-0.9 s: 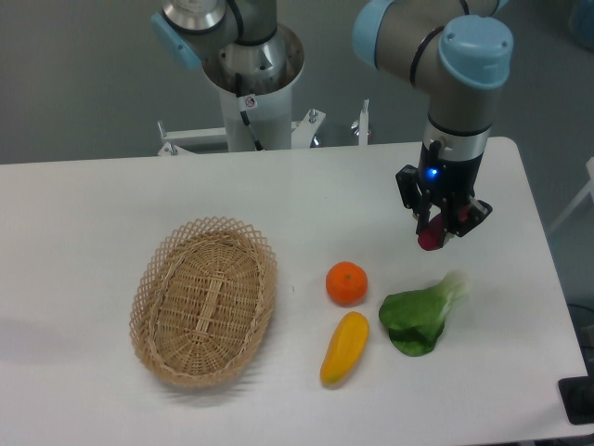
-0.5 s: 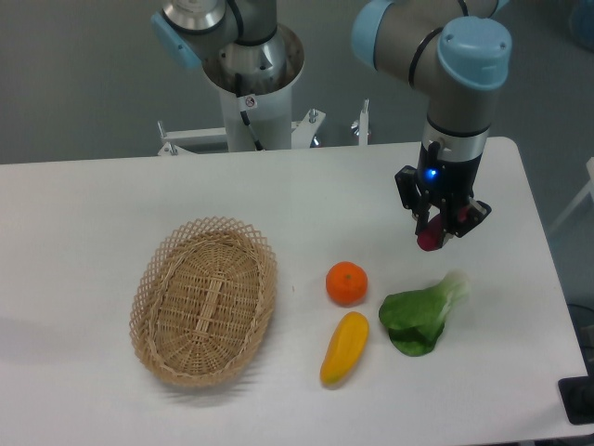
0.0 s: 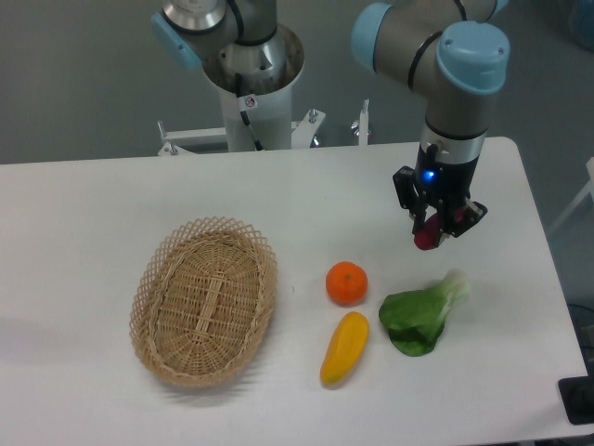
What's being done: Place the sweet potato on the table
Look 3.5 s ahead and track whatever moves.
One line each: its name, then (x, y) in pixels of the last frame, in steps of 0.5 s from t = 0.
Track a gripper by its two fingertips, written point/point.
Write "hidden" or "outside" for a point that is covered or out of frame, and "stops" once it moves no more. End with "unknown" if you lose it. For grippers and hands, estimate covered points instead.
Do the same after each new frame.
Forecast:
purple sweet potato: (439, 226) (419, 222) (403, 226) (394, 232) (394, 244) stops
gripper: (439, 243)/(419, 231) (417, 237)/(399, 224) (398, 240)/(383, 227) (390, 248)/(374, 236) (407, 259)/(369, 231) (450, 259)/(408, 233) (513, 238)/(461, 216) (530, 212)/(477, 183)

